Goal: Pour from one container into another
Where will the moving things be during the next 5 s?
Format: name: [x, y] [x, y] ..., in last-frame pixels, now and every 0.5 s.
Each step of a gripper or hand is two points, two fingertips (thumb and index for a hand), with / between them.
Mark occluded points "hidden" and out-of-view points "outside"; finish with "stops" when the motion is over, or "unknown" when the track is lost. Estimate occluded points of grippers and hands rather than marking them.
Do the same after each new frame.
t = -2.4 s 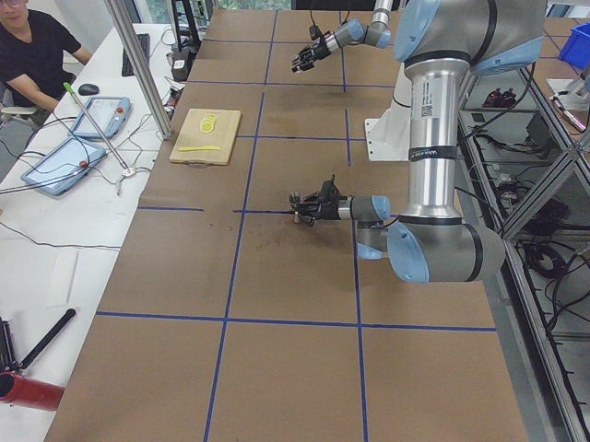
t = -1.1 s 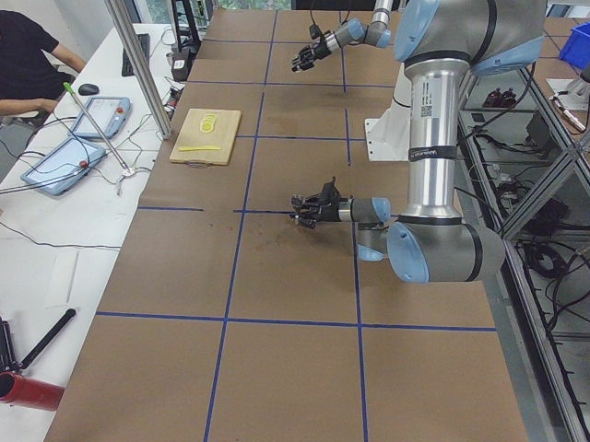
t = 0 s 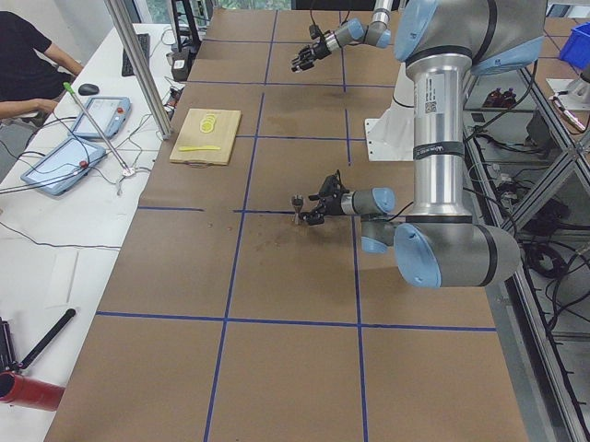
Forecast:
robot's left gripper: [300, 217]/[309, 200] [304, 228]/[314, 211] [304, 240]/[317, 226] [289, 260]/[303, 243] [275, 272]/[289, 250] [283, 269]/[295, 243] [276, 279]/[290, 255] [265, 281]/[280, 256] [264, 279]/[278, 254] stops
robot's right gripper: [291, 71]/[290, 65] [291, 71]/[290, 65] [290, 70]/[290, 65] [289, 69]/[289, 64] [288, 72]/[288, 67] [290, 76]/[290, 70] [294, 79]/[294, 73] stops

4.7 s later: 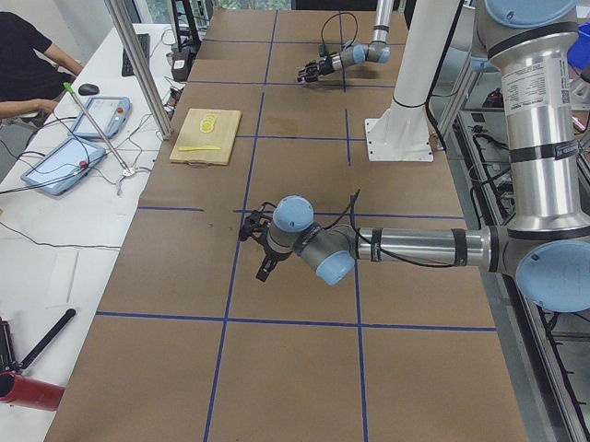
robot's right gripper: [297, 81]/[297, 76] [297, 81]/[297, 76] [297, 81]/[297, 76] [298, 82]/[298, 76] [299, 83]/[298, 75] [303, 80]/[301, 70] [308, 76]/[305, 66] [308, 66]/[305, 58] [303, 48]/[300, 40] [299, 22]/[296, 13] [304, 13]/[302, 7]

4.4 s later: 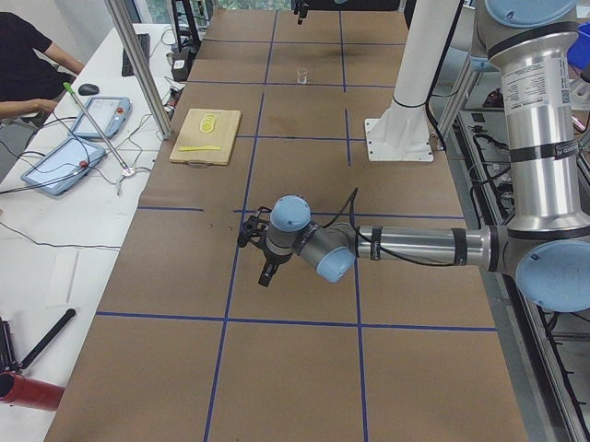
robot's left gripper: [266, 282]/[279, 256] [269, 276]/[282, 251] [271, 269]/[285, 244] [255, 294]/[273, 268] [249, 297]/[264, 269] [257, 300]/[270, 270] [258, 294]/[272, 265] [250, 290]/[265, 261] stops
robot's right gripper: [299, 27]/[296, 18] [303, 14]/[300, 7] [308, 13]/[306, 7] [308, 12]/[307, 7] [306, 11]/[305, 5] stops

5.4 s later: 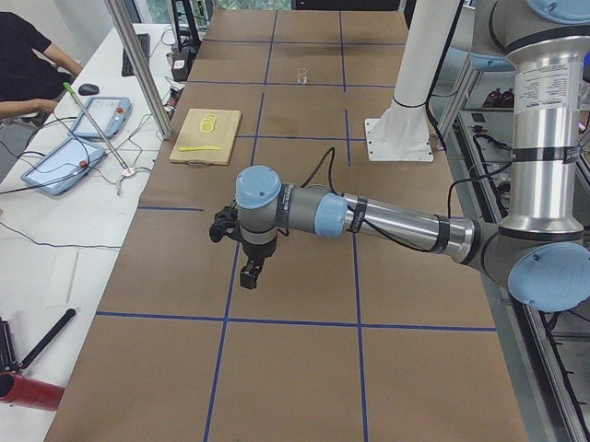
human hand on the left: [56, 101]/[53, 110] [56, 101]/[53, 110] [56, 101]/[53, 110] [56, 101]/[53, 110] [56, 101]/[53, 110] [56, 101]/[53, 110] [56, 101]/[53, 110] [56, 101]/[53, 110] [56, 101]/[53, 110] [59, 97]/[58, 107] [64, 89]/[66, 100]

